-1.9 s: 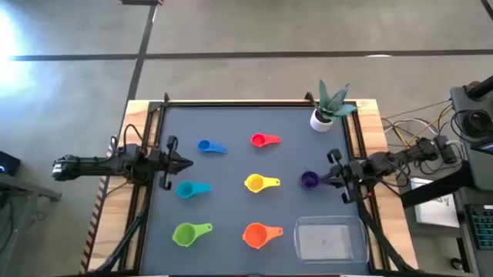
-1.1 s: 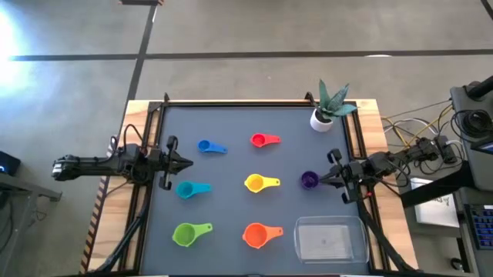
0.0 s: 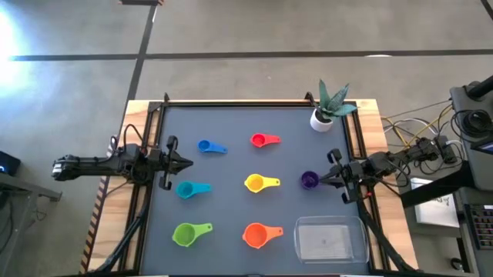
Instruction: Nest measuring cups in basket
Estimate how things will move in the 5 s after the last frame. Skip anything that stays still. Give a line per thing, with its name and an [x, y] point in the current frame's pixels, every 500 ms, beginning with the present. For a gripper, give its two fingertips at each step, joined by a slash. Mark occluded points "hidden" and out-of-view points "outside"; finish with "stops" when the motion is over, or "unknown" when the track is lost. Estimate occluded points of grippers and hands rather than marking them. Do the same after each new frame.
robot's left gripper: [194, 163]/[194, 163] [194, 163]/[194, 163] [194, 163]/[194, 163] [194, 163]/[194, 163] [194, 163]/[194, 163] [194, 163]/[194, 163] [194, 163]/[194, 163] [194, 163]/[194, 163] [193, 163]/[193, 163] [195, 153]/[195, 153] [206, 154]/[207, 159]

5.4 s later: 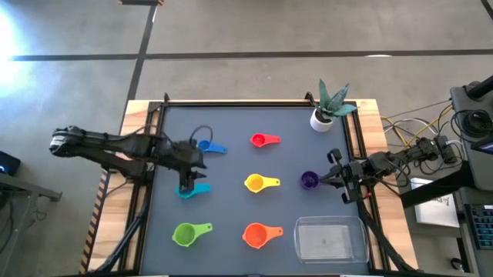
green measuring cup: [190, 234] [190, 234] [190, 234] [190, 234] [191, 233] [191, 231] [196, 227] [225, 226] [256, 233] [261, 229] [259, 231]
robot's left gripper: [206, 170]/[206, 176] [201, 198]/[201, 205] [188, 209]/[188, 219] [184, 213]/[184, 223] [185, 214]/[186, 224] [187, 217]/[187, 226] [187, 221]/[187, 221] [220, 211]/[220, 211] [248, 221]/[248, 221] [254, 221]/[254, 221] [253, 221]/[253, 223]

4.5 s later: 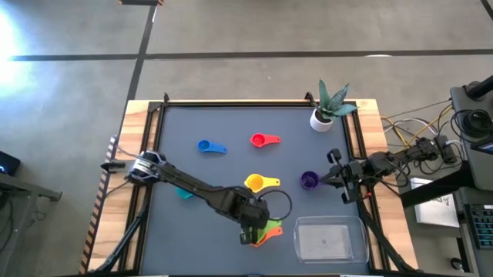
robot's left gripper: [254, 221]/[254, 221] [253, 221]/[253, 223] [254, 209]/[254, 217] [252, 199]/[251, 206] [241, 175]/[240, 180] [248, 181]/[246, 187] [244, 170]/[243, 176] [242, 164]/[241, 169] [241, 163]/[240, 168] [227, 161]/[226, 166] [227, 162]/[226, 167]
robot's right gripper: [317, 182]/[317, 182] [317, 182]/[317, 182] [317, 182]/[317, 182] [317, 183]/[317, 182] [317, 182]/[317, 182] [317, 182]/[317, 182] [319, 180]/[319, 180] [321, 170]/[321, 170] [311, 166]/[311, 166] [300, 174]/[300, 174] [298, 178]/[298, 178]

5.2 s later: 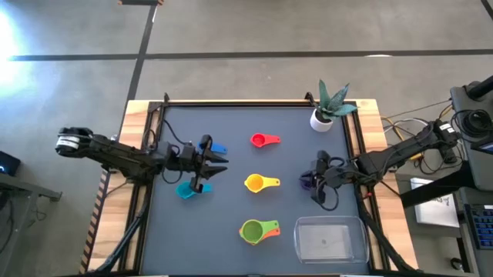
purple measuring cup: [315, 180] [315, 180] [315, 180] [315, 180] [315, 180] [315, 180] [315, 180] [317, 180] [305, 179] [289, 189] [266, 206]
robot's right gripper: [301, 179]/[301, 177] [306, 178]/[308, 172] [310, 177]/[313, 171] [312, 175]/[315, 168] [314, 175]/[317, 168] [315, 174]/[319, 168] [314, 178]/[317, 172] [315, 175]/[316, 175] [306, 173]/[306, 173] [288, 183]/[288, 183] [265, 200]/[265, 200]

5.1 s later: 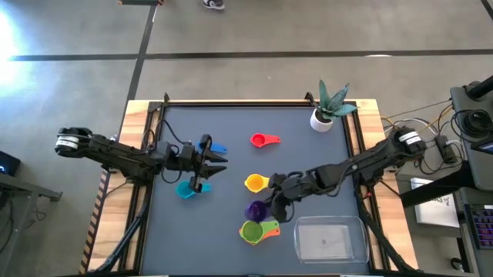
purple measuring cup: [262, 209] [256, 231] stops
yellow measuring cup: [260, 182] [260, 182] [260, 182] [260, 182] [260, 182] [260, 182] [260, 182] [260, 182] [260, 183] [256, 206] [256, 225]
robot's left gripper: [228, 161]/[227, 166] [228, 162]/[227, 167] [228, 162]/[227, 167] [221, 165]/[220, 170] [212, 160]/[213, 164] [228, 161]/[228, 165] stops
robot's right gripper: [262, 205]/[262, 205] [256, 225]/[256, 225] [260, 223]/[260, 221] [266, 212]/[267, 205] [275, 187]/[277, 181] [272, 187]/[274, 175] [271, 188]/[273, 172] [270, 186]/[270, 178] [270, 187]/[270, 182] [268, 209]/[268, 203] [270, 231]/[270, 224]

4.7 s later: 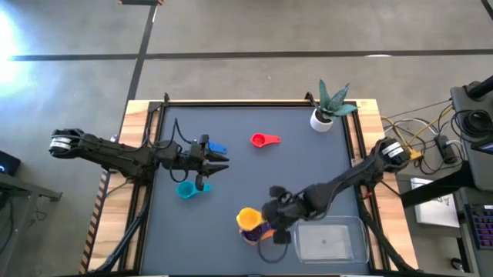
yellow measuring cup: [254, 218] [258, 229] stops
teal measuring cup: [192, 189] [192, 189] [192, 189] [192, 189] [192, 189] [193, 189] [214, 193] [245, 219] [260, 229] stops
robot's left gripper: [229, 161]/[229, 165] [229, 161]/[229, 165] [223, 163]/[223, 167] [192, 173]/[193, 177] [184, 181]/[185, 185] [184, 181]/[185, 185] [205, 181]/[205, 181] [244, 216]/[244, 216] [251, 221]/[251, 221] [248, 216]/[249, 220] [247, 219]/[249, 229]
robot's right gripper: [265, 222]/[265, 216] [271, 231]/[270, 222] [277, 230]/[276, 219] [284, 231]/[284, 221] [278, 236]/[278, 227] [285, 229]/[284, 221] [286, 219]/[287, 212] [294, 193]/[296, 188] stops

